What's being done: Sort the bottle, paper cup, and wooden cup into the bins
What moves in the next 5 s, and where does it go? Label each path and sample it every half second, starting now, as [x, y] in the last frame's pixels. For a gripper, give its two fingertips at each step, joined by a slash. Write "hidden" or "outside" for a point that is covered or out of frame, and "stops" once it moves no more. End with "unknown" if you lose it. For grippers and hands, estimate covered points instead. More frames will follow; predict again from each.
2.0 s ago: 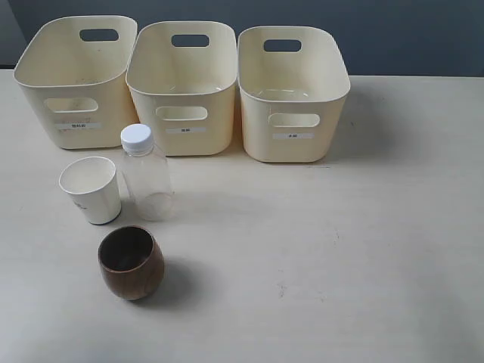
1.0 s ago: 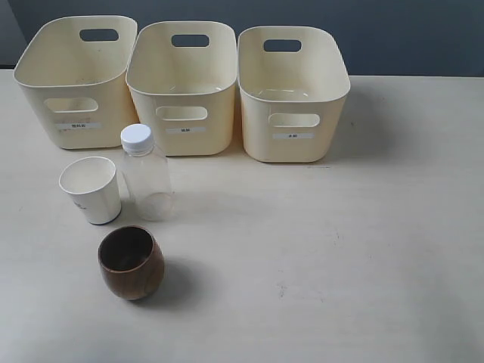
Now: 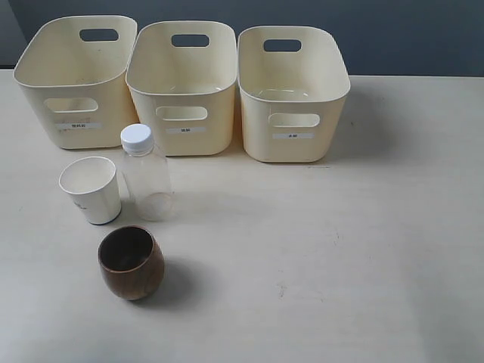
clear plastic bottle with white cap: [147, 174] [147, 174] [147, 174] [147, 174] [147, 174] [147, 174] [147, 174] [147, 174] [147, 172] [140, 154] [116, 98]
black robot gripper: outside outside outside [328, 91]/[330, 40] [160, 115]/[173, 72] [102, 150]/[105, 119] [101, 159]/[106, 128] [104, 165]/[110, 135] [106, 169]/[119, 136] [101, 151]/[116, 117] [76, 84]/[92, 50]

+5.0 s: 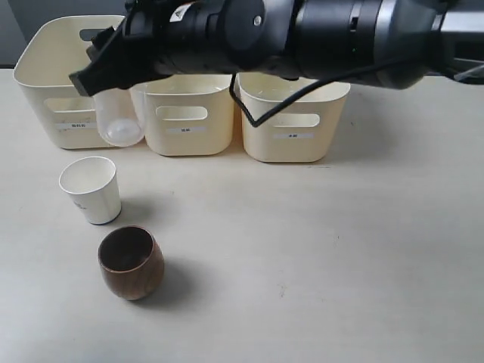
clear plastic bottle with white cap: [116, 98] [72, 26] [62, 28] [89, 51] [89, 53] [90, 64] [91, 74] [91, 74] hidden hidden [91, 74]
white paper cup: [92, 190] [92, 190] [92, 190] [92, 190] [92, 190] [92, 190] [92, 190] [92, 190] [92, 190] [92, 190] [105, 164]
black robot gripper: [76, 84]/[92, 50] [25, 7]/[47, 0] [18, 27]/[41, 5] [55, 53]/[70, 23] [55, 54]/[70, 24] [56, 61]/[70, 29] [57, 67]/[70, 35] [70, 94]/[107, 88] [51, 202]/[83, 178] [65, 219]/[95, 191] [81, 199]/[111, 171]

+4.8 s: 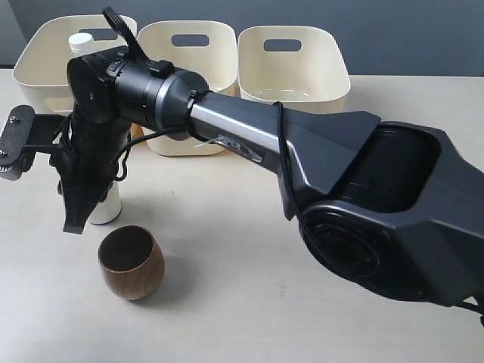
white paper cup: [92, 190] [124, 126] [157, 62] [181, 68] [190, 102] [187, 106] [184, 110] [183, 112] hidden hidden hidden
brown wooden cup: [131, 262] [131, 262] [131, 262] [131, 262] [131, 262] [131, 262] [131, 262] [131, 262] [131, 262] [131, 262] [134, 252]
black robot gripper: [73, 230]/[102, 198] [92, 153]/[125, 129] [112, 76]/[147, 60] [135, 71]/[170, 60] [141, 112]/[173, 103] [116, 149]/[145, 142] [92, 186]/[118, 180] [91, 244]/[115, 235] [88, 286]/[114, 268] [88, 300]/[114, 280] [99, 302]/[125, 275]

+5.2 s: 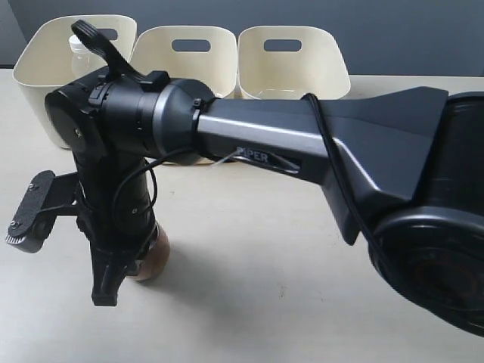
brown wooden cup: [137, 246] [158, 172] [245, 61] [298, 40] [289, 66] [275, 85] [266, 97] stops
black robot gripper: [104, 302]/[130, 270] [128, 228]/[153, 195] [210, 79]/[232, 71] [268, 35]/[284, 42] [257, 65]/[276, 72] [252, 77]/[271, 85] [254, 49]/[274, 60] [288, 12]/[306, 21] [364, 28]/[371, 25] [448, 71]/[441, 53] outside

